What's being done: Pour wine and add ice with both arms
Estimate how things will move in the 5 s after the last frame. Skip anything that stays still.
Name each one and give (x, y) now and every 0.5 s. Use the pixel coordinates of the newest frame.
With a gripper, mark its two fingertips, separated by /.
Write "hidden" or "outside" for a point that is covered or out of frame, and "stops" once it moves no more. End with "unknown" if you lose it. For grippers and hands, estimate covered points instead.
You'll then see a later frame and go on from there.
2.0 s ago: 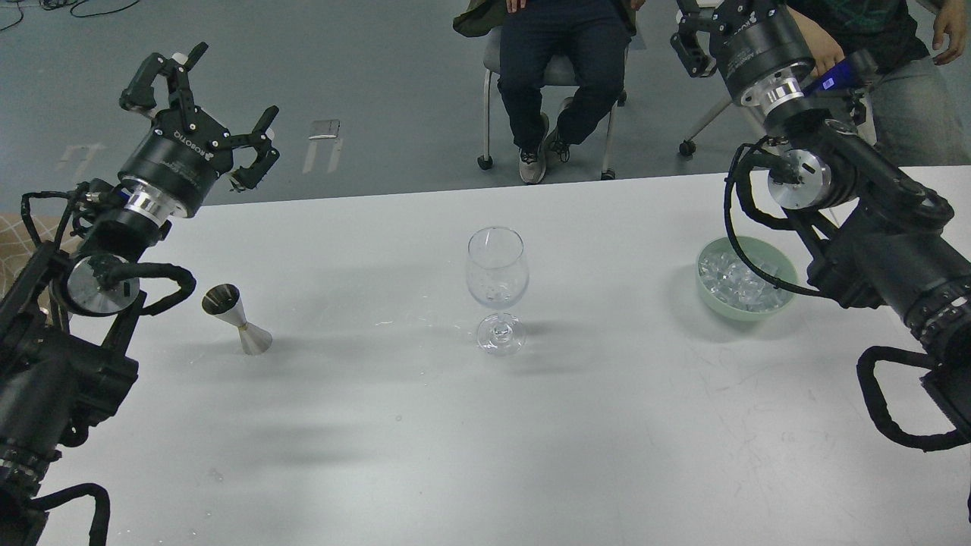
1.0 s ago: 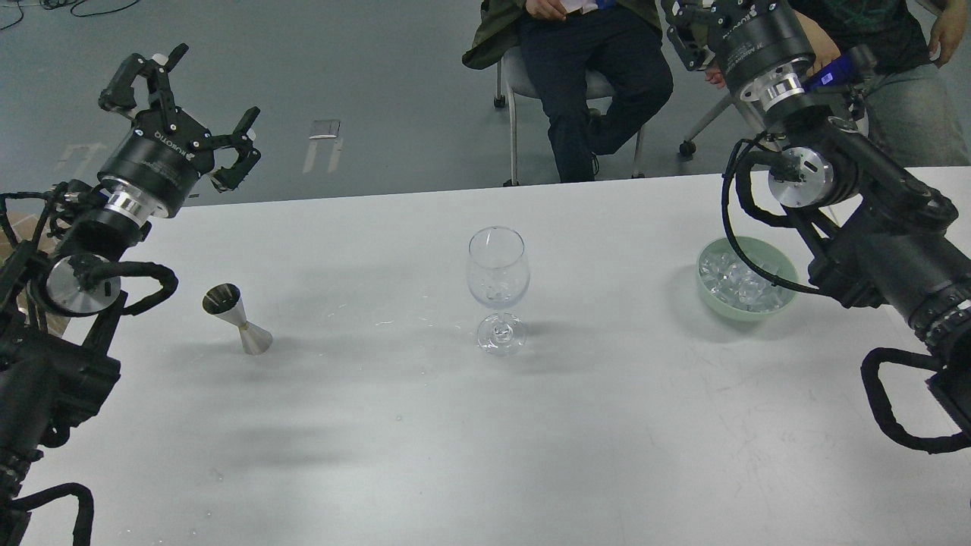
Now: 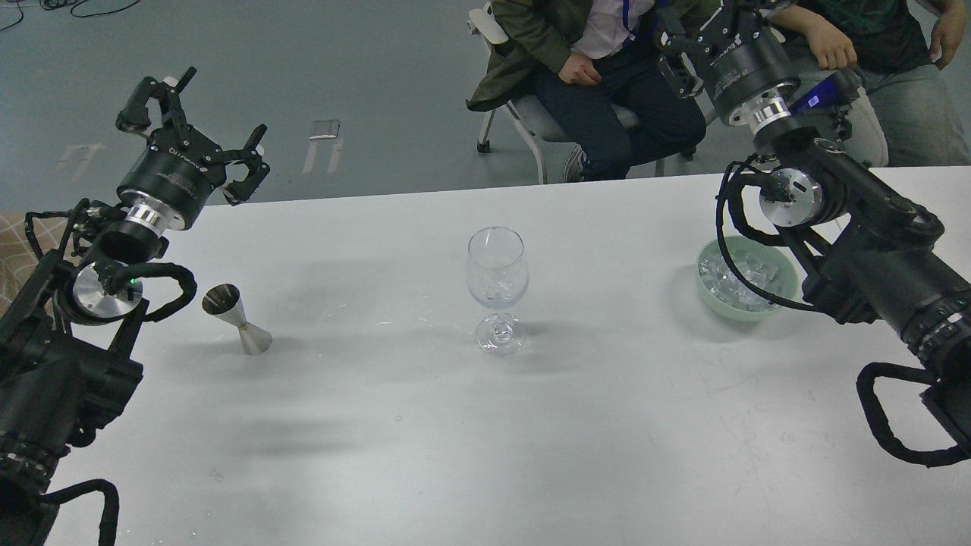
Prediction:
robot's left gripper: (192, 72)/(258, 124) (196, 65)/(262, 119) (197, 52)/(263, 110) (114, 123)/(187, 176) (47, 251)/(132, 284) (103, 308)/(180, 329) (155, 329)/(223, 348) (197, 328)/(259, 346) (204, 310)/(265, 328) (204, 297)/(255, 310) (221, 299)/(256, 309)
robot's right gripper: outside/(664, 11) outside/(659, 11) outside/(654, 13) outside/(655, 17) outside/(659, 20) outside/(650, 30) outside/(649, 32) stops

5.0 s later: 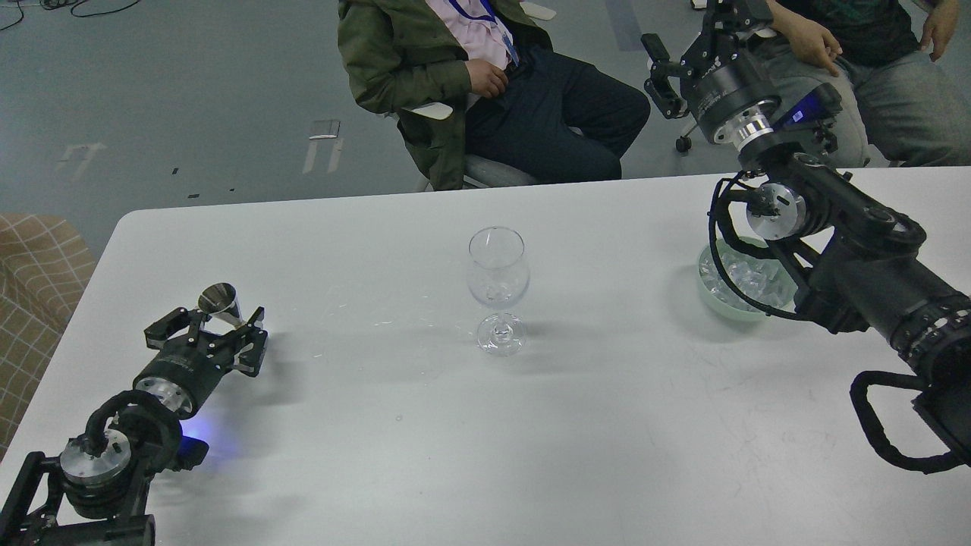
steel jigger: (235, 317) (238, 317) (240, 314) (237, 281) (271, 244) (338, 219) (371, 202) (390, 203) (415, 206) (441, 211) (444, 211)
robot's left gripper: (219, 299)/(255, 308) (237, 300)/(257, 306) (249, 305)/(249, 305) (248, 271)/(248, 271) (284, 232)/(284, 232) (357, 212)/(357, 212) (386, 192)/(386, 192) (404, 195)/(404, 195) (427, 200)/(427, 200) (448, 203)/(448, 203) (449, 204)/(449, 204)

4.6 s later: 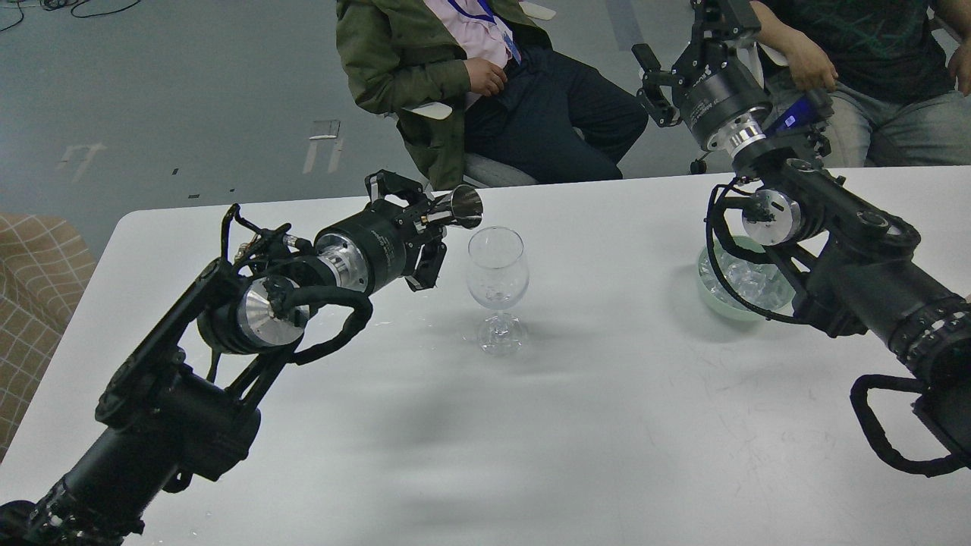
steel jigger: (443, 212) (445, 211) (447, 209) (454, 209) (461, 217) (455, 213) (444, 177) (272, 148) (247, 233) (244, 263) (244, 295)
robot's left gripper: (447, 204)/(447, 204) (450, 200)/(450, 200) (445, 191)/(445, 191) (452, 191)/(452, 191) (456, 196)/(456, 196) (445, 183)/(445, 183) (448, 152)/(448, 152) (282, 139)/(282, 139) (262, 225)/(262, 225) (258, 255)/(259, 255) (254, 285)/(263, 288)

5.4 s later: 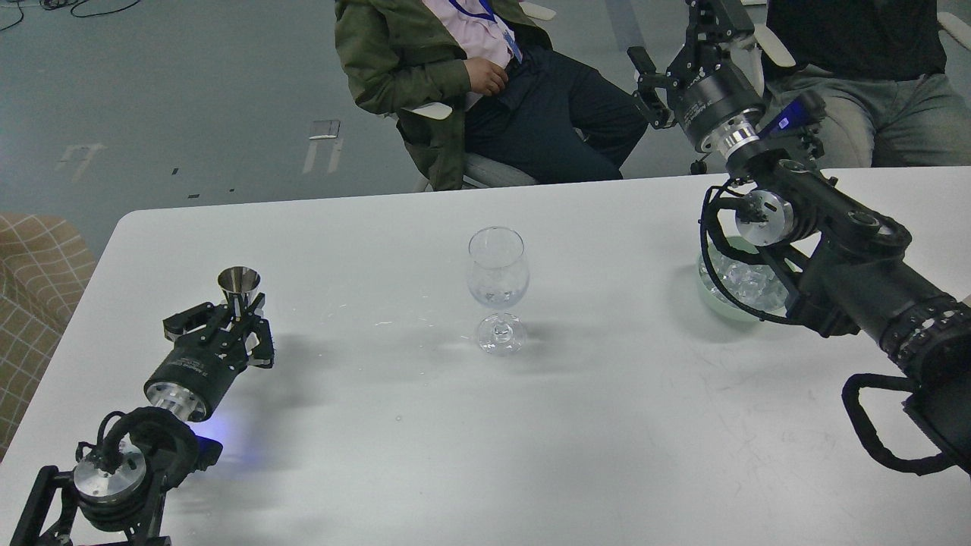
steel jigger: (241, 303) (243, 317) (244, 323) stops
robot's left gripper: (246, 292)/(258, 296) (237, 293)/(264, 301) (223, 292)/(273, 307) (218, 296)/(280, 317) (200, 318)/(262, 343) (115, 328)/(184, 356) outside/(52, 256) (37, 113)/(115, 162) (80, 111)/(150, 162) (119, 104)/(185, 156) (164, 96)/(224, 150)
robot's right gripper: outside/(634, 51) outside/(634, 53) outside/(635, 56) outside/(635, 56) outside/(636, 56) outside/(637, 54) outside/(643, 50) outside/(648, 48) outside/(651, 57) (712, 33)/(719, 82) (757, 192)/(805, 180)

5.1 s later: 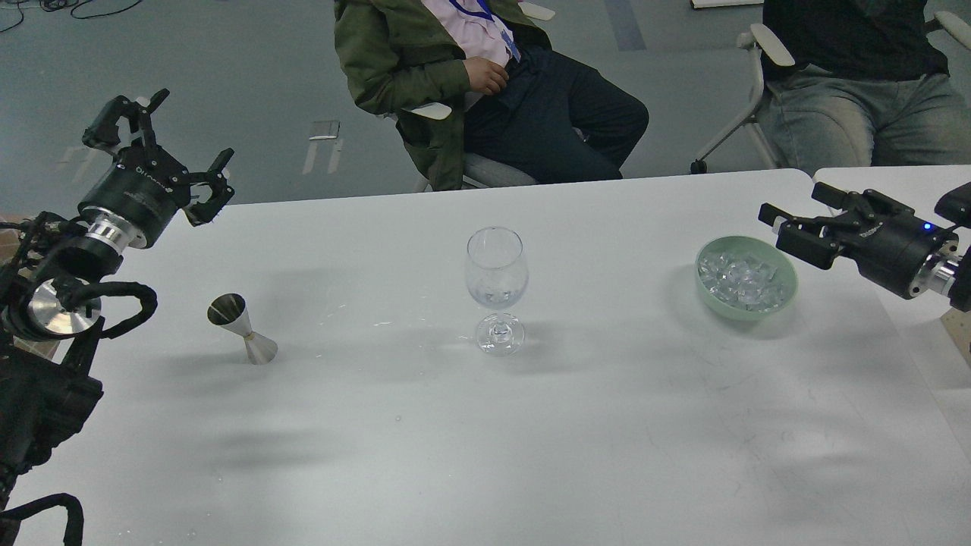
clear ice cube: (737, 271) (737, 271) (737, 271) (737, 271) (737, 271) (739, 261) (736, 194) (628, 152) (497, 207) (482, 216) (480, 221)
robot's left gripper: (164, 93)/(225, 147) (170, 93)/(231, 147) (176, 96)/(236, 149) (177, 94)/(238, 147) (173, 93)/(235, 146) (172, 93)/(234, 145) (172, 91)/(235, 144) (179, 94)/(241, 146) (178, 91)/(241, 143) (191, 94)/(253, 145) (193, 94)/(255, 145)
robot's right gripper: (761, 215)/(810, 196) (749, 264)/(796, 241) (733, 277)/(761, 261) (722, 278)/(750, 262) (722, 281)/(746, 267) (732, 277)/(732, 277) (738, 203)/(738, 203) (611, 163)/(611, 163) (487, 223)/(487, 223) (471, 230)/(471, 230) (469, 239)/(474, 229)

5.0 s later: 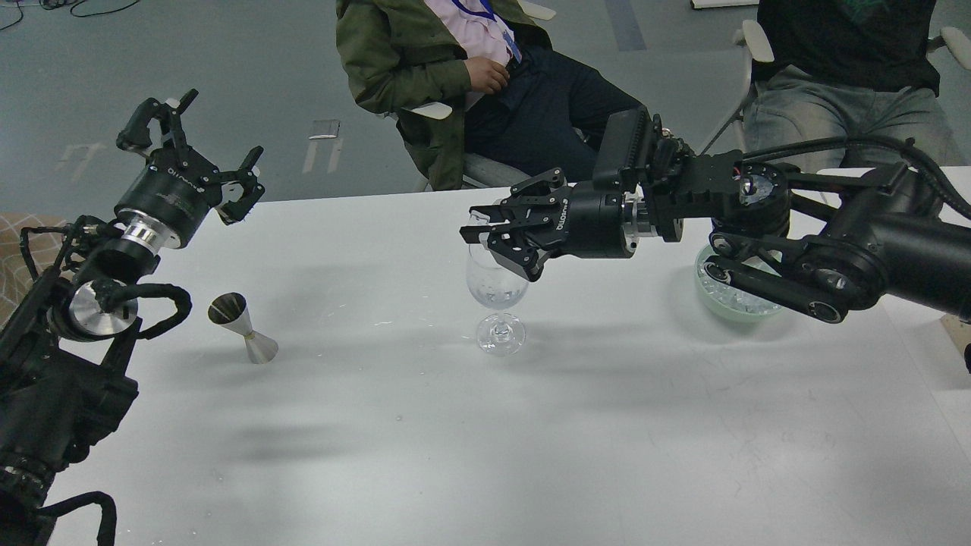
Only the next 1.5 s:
clear ice cube: (479, 221) (497, 285) stops
robot's right gripper: (469, 239)/(474, 229) (467, 251)/(482, 219) (470, 203)/(502, 151) outside

